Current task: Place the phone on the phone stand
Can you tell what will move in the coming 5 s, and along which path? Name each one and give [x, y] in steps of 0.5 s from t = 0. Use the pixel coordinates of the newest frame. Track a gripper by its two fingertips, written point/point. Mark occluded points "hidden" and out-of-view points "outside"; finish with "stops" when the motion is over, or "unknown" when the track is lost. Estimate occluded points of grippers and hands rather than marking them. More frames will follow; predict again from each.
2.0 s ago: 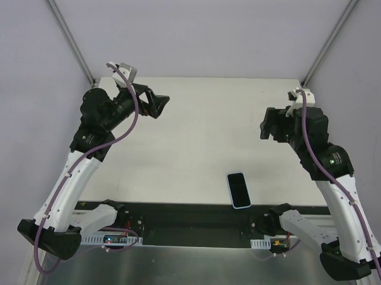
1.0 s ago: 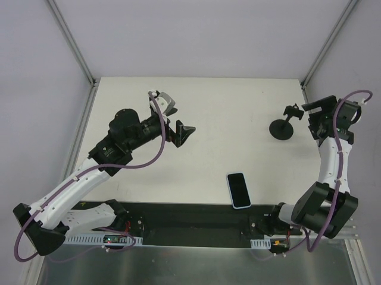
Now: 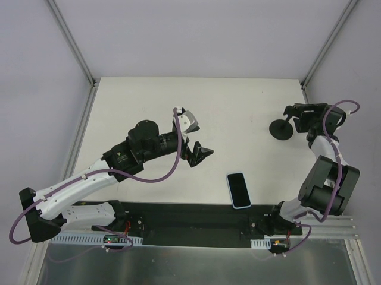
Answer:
black phone stand with round base: [285, 123] [281, 124] [235, 125] [208, 128] [209, 126] [209, 126] [209, 126] [209, 126] [208, 125] [207, 124] [205, 123]
robot's left gripper: [201, 128]/[214, 150] [201, 127]/[214, 150] [189, 120]/[207, 137] [176, 114]/[197, 123] [190, 125]/[204, 122] [204, 123]/[212, 115] [205, 122]/[210, 114] [208, 117]/[210, 113] [207, 117]/[210, 113] [205, 116]/[208, 112] [203, 115]/[206, 112]
robot's right gripper: [297, 104]/[295, 118] [293, 105]/[292, 113] [226, 113]/[228, 119] [209, 116]/[210, 121] [216, 111]/[218, 124] [215, 116]/[218, 127] [217, 114]/[220, 123] [217, 112]/[217, 118] [216, 112]/[217, 117] [215, 111]/[215, 116] [213, 110]/[213, 115]

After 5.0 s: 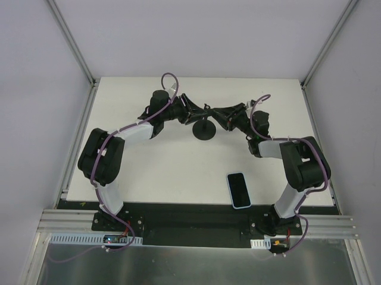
black phone with light blue case: [239, 191] [239, 191] [239, 191] [239, 191] [239, 191] [236, 185] [233, 177] [230, 154] [230, 143] [230, 141] [225, 136]
robot's left gripper: [203, 115]/[206, 112] [190, 121]/[198, 110] [184, 112]/[194, 110] [192, 123]/[200, 124] [190, 123]/[200, 123] [189, 122]/[199, 122] [186, 119]/[196, 120] [201, 142]/[211, 145] [214, 143]/[221, 151] [224, 140]/[229, 145] [228, 143]/[229, 144]
robot's right gripper: [213, 110]/[213, 115] [213, 113]/[218, 124] [230, 151]/[249, 154] [229, 189]/[248, 187] [230, 191]/[249, 187] [228, 191]/[244, 188] [227, 179]/[241, 177] [224, 150]/[237, 153] [226, 139]/[236, 145] [226, 137]/[236, 143] [227, 137]/[238, 143]

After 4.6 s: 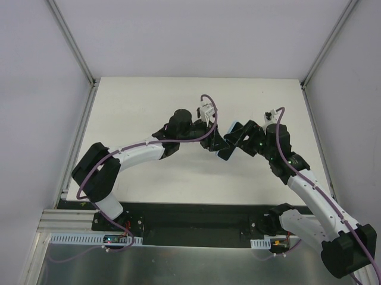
black phone with light blue case: [230, 141] [223, 134] [217, 128] [222, 124] [226, 125] [227, 127] [219, 134] [207, 129] [194, 120] [174, 115] [173, 121]
robot's left gripper: [225, 140]/[230, 145] [225, 142]/[225, 142] [214, 131]/[215, 131] [217, 129]/[217, 130] [222, 130]/[222, 130] [220, 123]/[219, 128] [217, 124]/[217, 126] [217, 129]/[217, 129] [199, 115]/[200, 116] [174, 107]/[175, 108] [173, 113]/[175, 114]
robot's right gripper: [226, 137]/[236, 143] [226, 137]/[240, 142] [222, 148]/[234, 144] [216, 149]/[222, 144] [217, 141]/[220, 138] [219, 142]/[219, 141] [215, 151]/[215, 150] [211, 154]/[211, 153] [211, 148]/[222, 140] [221, 121]/[236, 120] [212, 115]/[222, 114]

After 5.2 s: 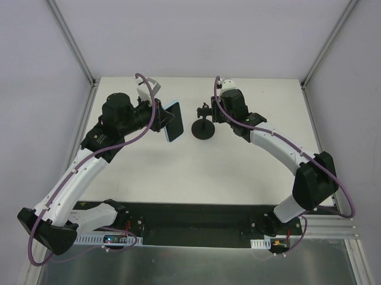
black phone with light blue case: [173, 121] [177, 122] [186, 126] [198, 131] [205, 130] [212, 130] [208, 132] [201, 134] [200, 133] stops
black phone stand with round base: [204, 123] [203, 125] [201, 128] [196, 134] [196, 139] [195, 144] [193, 143] [192, 137] [194, 137] [196, 138] [197, 140]
robot's left gripper: [173, 113]/[175, 114] [174, 113]/[176, 114] [176, 114]/[178, 115] [204, 126]/[204, 127] [220, 122]/[220, 123] [217, 122]/[216, 123] [211, 123]/[211, 125] [197, 127]/[199, 129] [198, 124]/[201, 126] [197, 123]/[200, 125] [199, 128]/[200, 129]
robot's right gripper: [212, 112]/[219, 111] [213, 111]/[217, 110] [213, 110]/[214, 110] [212, 118]/[212, 118] [209, 126]/[210, 126] [209, 126]/[209, 126] [207, 125]/[208, 125] [208, 127]/[208, 127] [214, 131]/[214, 131] [199, 145]/[215, 134] [214, 149]/[225, 140]

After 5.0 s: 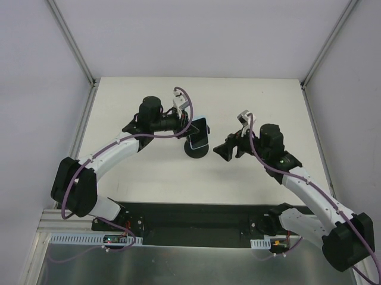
black phone with light blue case: [198, 132] [200, 142] [199, 143] [199, 143] [199, 143] [199, 143] [203, 143] [204, 143] [201, 137] [169, 112] [132, 89]
black phone stand with round base: [196, 141] [200, 152] [199, 153] [198, 154] [198, 155] [198, 156] [199, 152] [203, 152] [200, 146] [169, 125] [134, 105]
robot's left gripper: [199, 128]/[200, 130] [202, 138]/[202, 140] [201, 137]/[201, 138] [201, 139]/[201, 140] [202, 140]/[202, 141] [203, 138]/[203, 139] [205, 137]/[206, 138] [207, 137]/[208, 139] [207, 134]/[207, 136] [187, 113]/[189, 115] [130, 83]/[131, 83]
robot's right gripper: [214, 148]/[225, 140] [209, 152]/[216, 144] [203, 151]/[206, 145] [204, 145]/[210, 135] [202, 150]/[205, 142] [202, 148]/[203, 144] [204, 145]/[206, 142] [205, 147]/[210, 144] [211, 148]/[225, 137] [219, 147]/[234, 139] [218, 150]/[232, 141]

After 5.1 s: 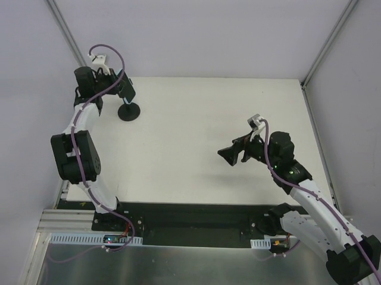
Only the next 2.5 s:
black phone with light blue case: [126, 87] [110, 83] [107, 83] [99, 85] stops
black phone stand with round base: [128, 103] [112, 100] [109, 100] [103, 101] stops
robot's left gripper: [125, 80]/[126, 81] [108, 76]/[109, 76] [104, 77]/[106, 77] [96, 79]/[97, 80] [86, 77]/[101, 78] [85, 83]/[100, 76]
robot's right gripper: [219, 151]/[232, 141] [219, 152]/[233, 142] [220, 151]/[234, 141] [221, 152]/[235, 142] [222, 152]/[236, 142] [232, 146]/[251, 142]

